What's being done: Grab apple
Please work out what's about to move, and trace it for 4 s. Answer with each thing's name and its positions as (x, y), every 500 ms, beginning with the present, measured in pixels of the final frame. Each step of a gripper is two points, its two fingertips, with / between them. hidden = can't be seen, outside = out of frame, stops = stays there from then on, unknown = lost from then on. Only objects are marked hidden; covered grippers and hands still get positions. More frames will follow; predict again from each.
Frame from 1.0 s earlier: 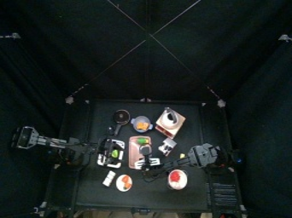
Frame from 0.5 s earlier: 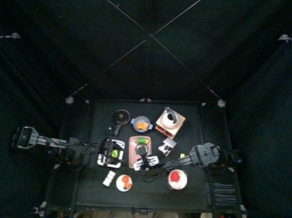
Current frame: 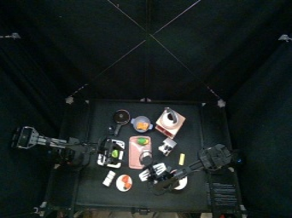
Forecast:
robot's right gripper: (146, 170)/(155, 165) (162, 176)/(171, 173) (173, 175)/(182, 172) (176, 175)/(183, 170) (176, 175)/(182, 169) (171, 182)/(177, 175) stops

